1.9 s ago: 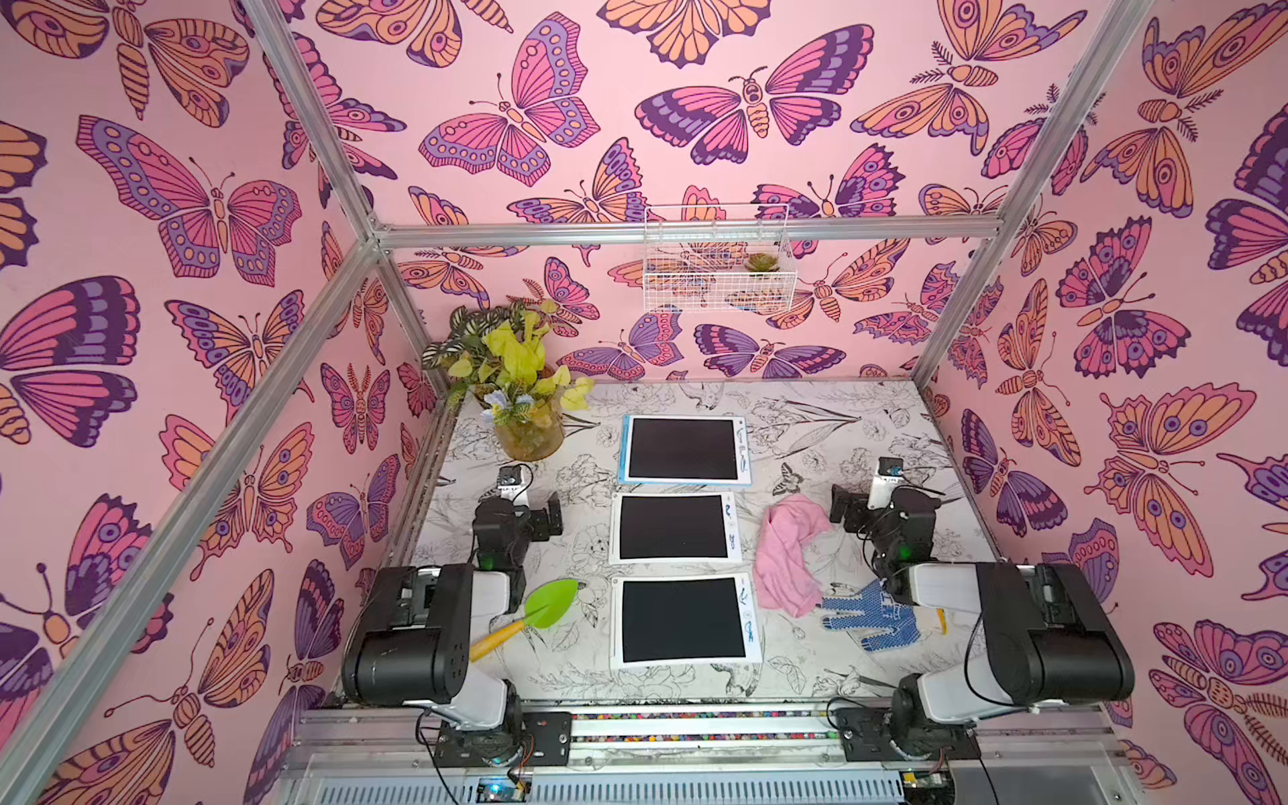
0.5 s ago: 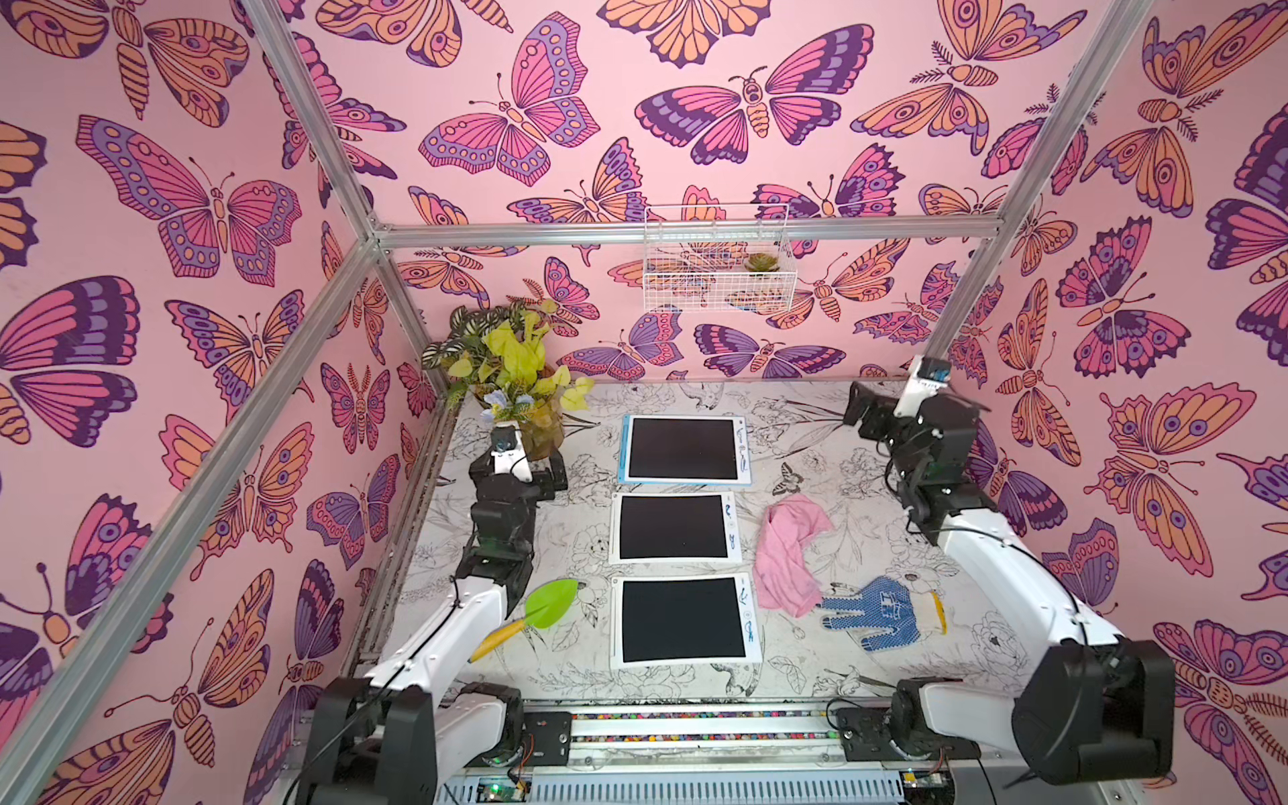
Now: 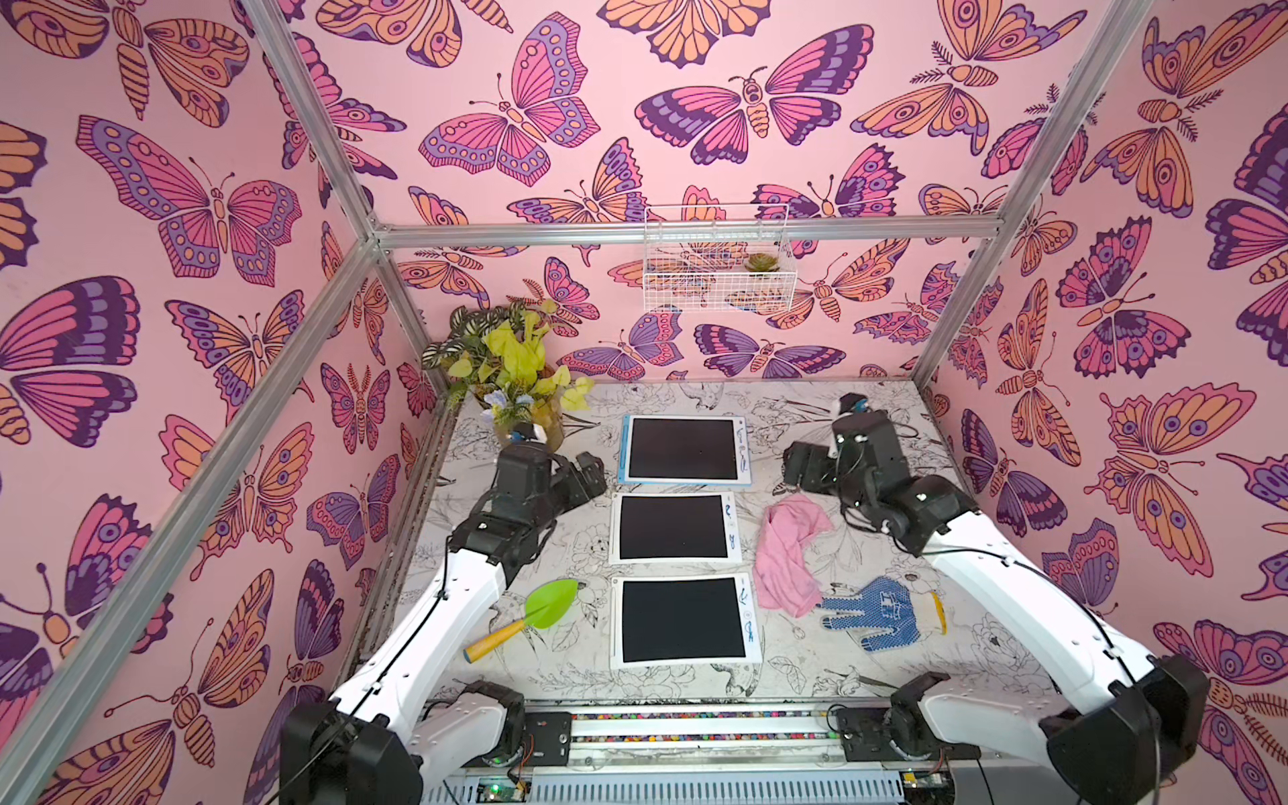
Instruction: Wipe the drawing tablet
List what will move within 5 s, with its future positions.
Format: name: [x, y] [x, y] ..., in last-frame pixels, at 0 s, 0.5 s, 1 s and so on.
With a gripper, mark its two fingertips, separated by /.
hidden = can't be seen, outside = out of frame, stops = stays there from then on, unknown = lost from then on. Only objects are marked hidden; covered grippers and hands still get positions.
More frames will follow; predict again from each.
pink cloth: [789, 553] [789, 553] [789, 553] [789, 553] [791, 559] [796, 578] [773, 599] [782, 599] [780, 601] [747, 599] [725, 580]
robot's left gripper: [555, 483]/[598, 462] [590, 575]/[630, 560] [594, 585]/[632, 571] [595, 596]/[632, 582] [598, 614]/[625, 604] [602, 625]/[622, 617] [614, 624]/[629, 619] [621, 621]/[633, 617] [620, 621]/[632, 617] [619, 621]/[631, 616] [614, 602]/[626, 596]
robot's right gripper: [787, 454]/[835, 463] [777, 537]/[820, 536] [776, 527]/[814, 531] [775, 541]/[808, 544] [789, 537]/[792, 537] [791, 552]/[793, 552] [766, 594]/[768, 593] [760, 586]/[763, 585] [754, 593]/[757, 593] [732, 589]/[735, 588] [699, 569]/[702, 569]

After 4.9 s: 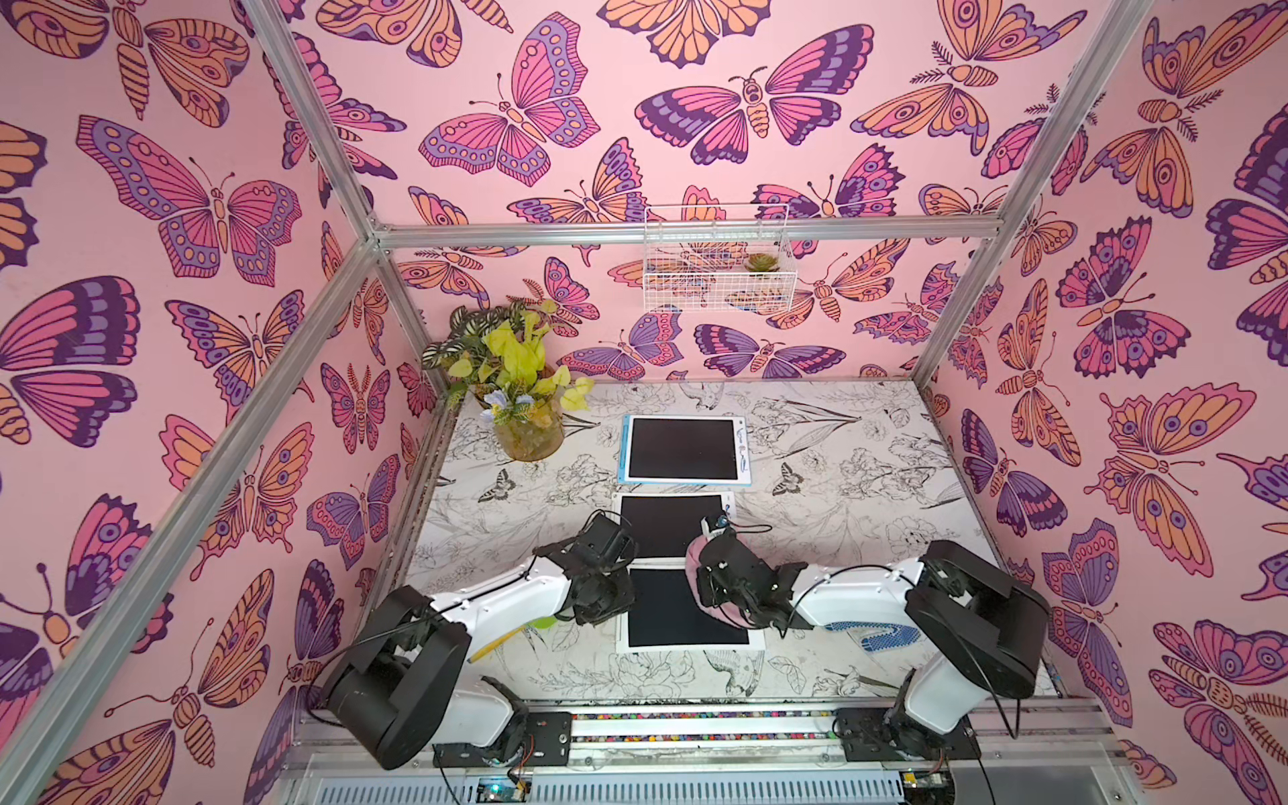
large white drawing tablet: [690, 606] [690, 606] [690, 606] [690, 606] [681, 589] [673, 572] [676, 582] [679, 592] stops
small white drawing tablet: [674, 527] [674, 527] [674, 527] [674, 527] [672, 514] [671, 502] stops
pink cloth: [721, 582] [741, 572] [825, 578] [829, 572] [828, 573] [825, 574] [825, 575] [827, 576] [830, 576] [802, 581] [766, 587]
robot's left gripper: [614, 609]/[626, 604] [613, 598]/[626, 592] [608, 599]/[627, 590] [609, 601]/[629, 593] [607, 595]/[626, 586] [603, 567]/[619, 558] [604, 589]/[621, 580] [594, 609]/[616, 599] [596, 614]/[618, 605] [600, 611]/[618, 604] [604, 607]/[620, 603]
robot's right gripper: [703, 571]/[705, 570] [740, 547]/[742, 547] [811, 563]/[840, 568] [752, 599]/[793, 599] [712, 590]/[747, 596] [701, 552]/[733, 557] [709, 577]/[742, 580] [778, 531]/[818, 533] [811, 559]/[831, 561] [762, 555]/[764, 555] [727, 584]/[729, 583]

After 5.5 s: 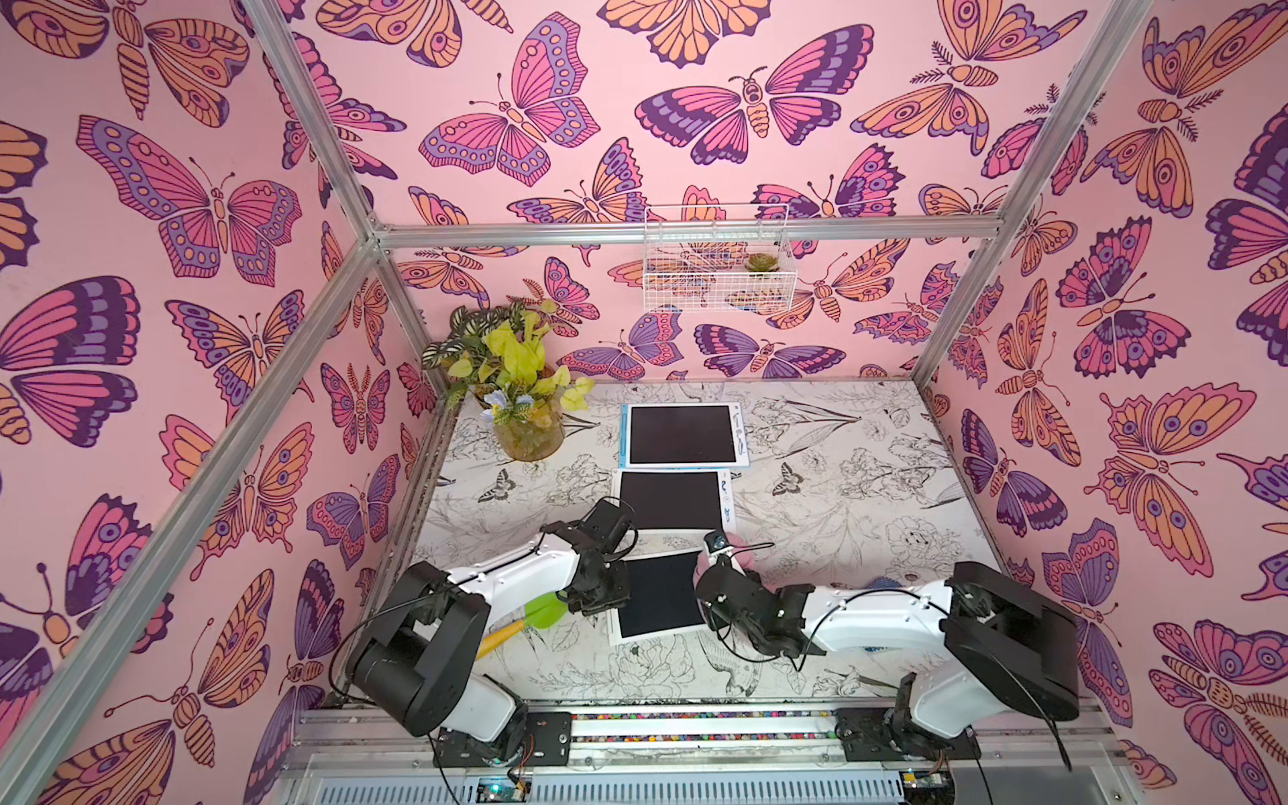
pink cloth: [731, 594] [744, 584] [735, 582] [718, 588] [701, 594] [701, 588] [713, 584] [724, 579] [739, 587] [757, 604] [787, 612]
robot's right gripper: [713, 582]/[715, 581] [699, 584]/[702, 583] [707, 571]/[709, 570] [729, 571]/[732, 570] [717, 573]/[720, 572] [684, 582]/[686, 581] [720, 570]/[722, 570] [697, 577]/[700, 576] [729, 590]/[730, 589] [752, 600]/[755, 599] [757, 600]/[759, 599]

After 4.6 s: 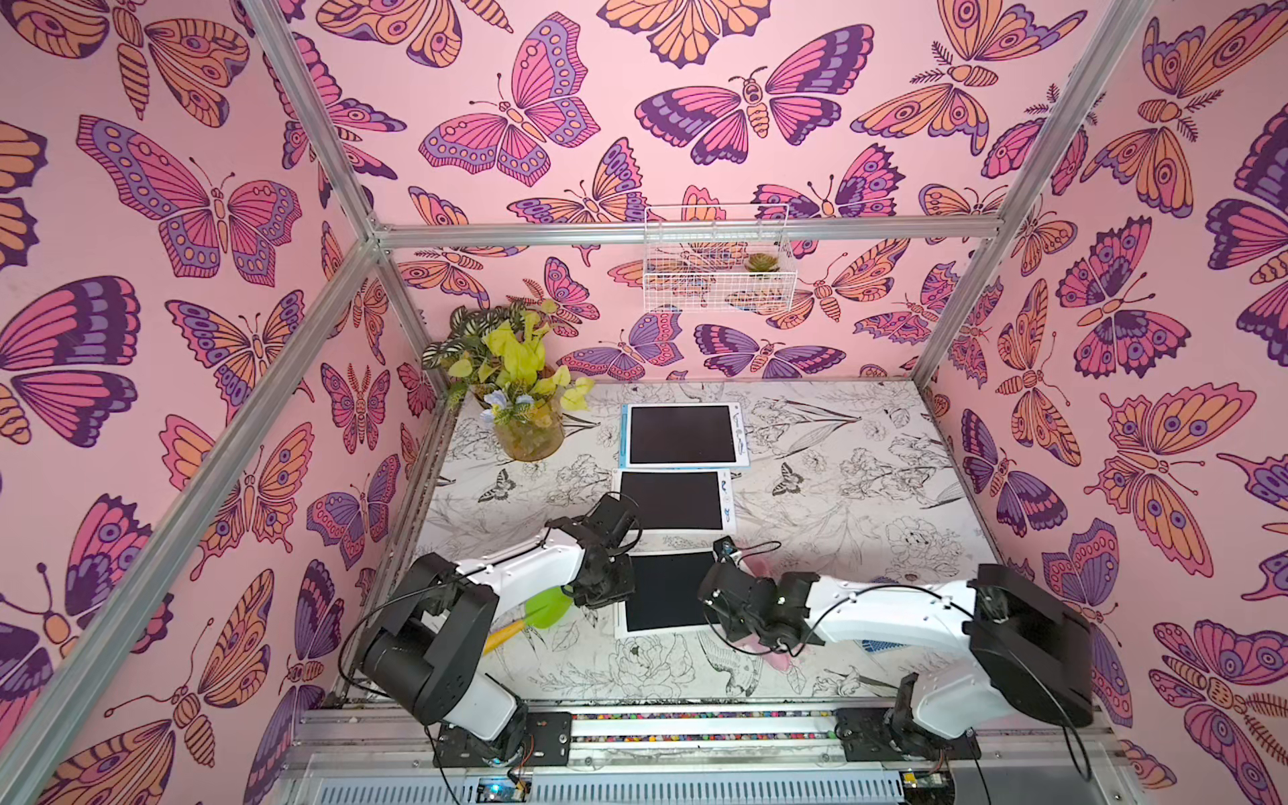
pink cloth: [761, 608] [787, 612] [786, 612] [769, 616] [809, 606] [771, 610] [783, 614] [774, 612] [768, 613] [799, 604] [728, 592]
robot's right gripper: [737, 602]/[739, 601] [743, 604]/[745, 603] [740, 606]/[742, 605] [740, 605]/[743, 604] [795, 576]/[797, 576] [740, 598]/[743, 597] [754, 597]/[756, 597] [754, 595]/[757, 594] [755, 596]/[758, 595] [790, 581]/[792, 580] [674, 586]/[676, 585]

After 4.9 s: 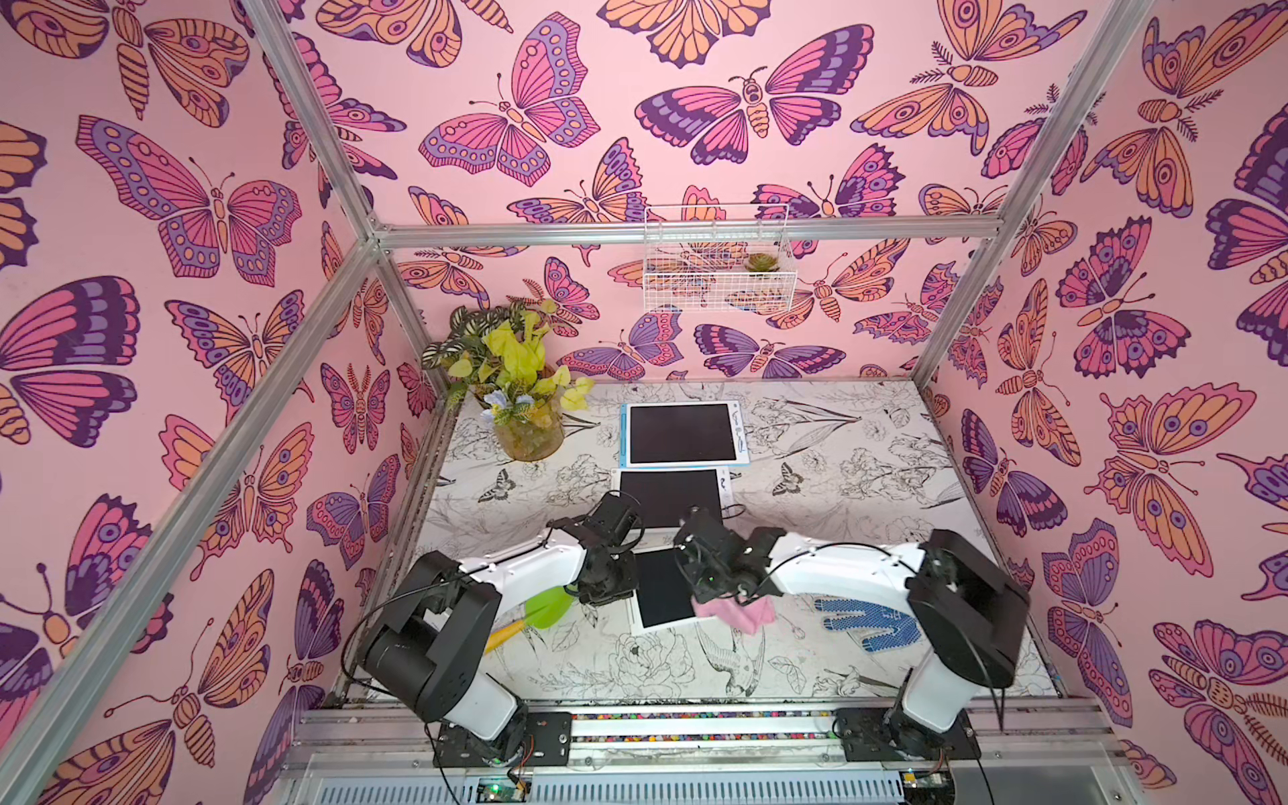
pink cloth: [735, 592] [702, 592] [686, 588] [689, 580] [688, 575] [687, 597] [681, 623] [676, 629] [681, 623] [722, 605] [736, 591]
robot's right gripper: [701, 576]/[703, 575] [702, 570]/[704, 570] [666, 568]/[668, 567] [646, 568]/[648, 567] [643, 571]/[645, 569] [679, 592]/[681, 591] [677, 606]/[679, 605] [678, 612]/[680, 610] [696, 604]/[698, 602] [735, 569]/[737, 568] [655, 592]/[656, 591]

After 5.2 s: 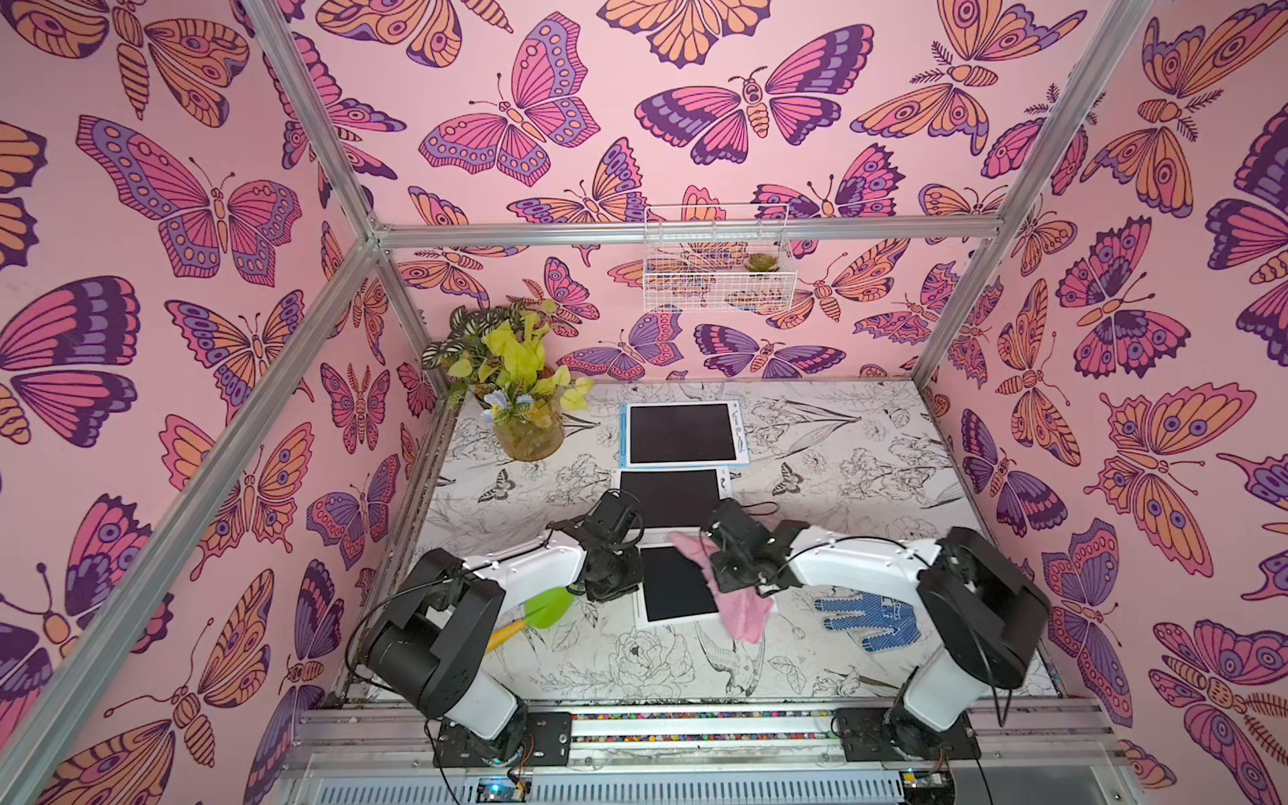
large white drawing tablet: [704, 578] [704, 578] [704, 578] [704, 578] [705, 577] [707, 575] [710, 572] [710, 564] [708, 559] [708, 548] [728, 533]
pink cloth: [728, 588] [823, 574] [838, 544] stops
robot's left gripper: [629, 591]/[634, 589] [629, 591]/[635, 588] [611, 600]/[637, 591] [613, 591]/[644, 575] [621, 595]/[653, 579] [629, 591]/[659, 574] [634, 589]/[662, 571] [642, 582]/[668, 564] [643, 582]/[669, 563] [634, 570]/[662, 552] [634, 515]/[657, 493]
robot's right gripper: [727, 571]/[729, 571] [828, 553]/[831, 553] [829, 520]/[856, 526] [790, 511]/[835, 516] [747, 566]/[778, 575] [736, 552]/[761, 562] [735, 557]/[754, 568] [734, 539]/[744, 548] [741, 541]/[744, 544] [741, 535]/[743, 536] [764, 524]/[767, 522]

